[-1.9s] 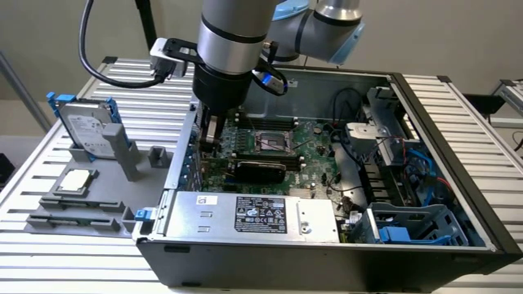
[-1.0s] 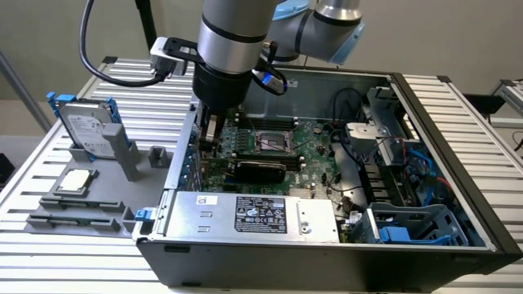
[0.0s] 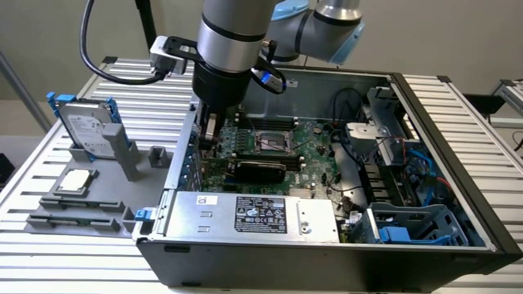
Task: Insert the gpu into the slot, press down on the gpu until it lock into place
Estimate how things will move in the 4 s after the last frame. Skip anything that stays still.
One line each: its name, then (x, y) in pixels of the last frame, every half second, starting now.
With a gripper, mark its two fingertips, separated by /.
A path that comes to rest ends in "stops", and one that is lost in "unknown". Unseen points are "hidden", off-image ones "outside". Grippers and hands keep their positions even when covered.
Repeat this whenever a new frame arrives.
gripper: (206, 144)/(206, 145) (205, 144)/(205, 144) (205, 143)/(205, 143) (204, 143)/(204, 143) (204, 143)/(204, 143) (204, 143)/(204, 143) (205, 142)/(205, 142) (209, 141)/(209, 141) (219, 142)/(219, 142)

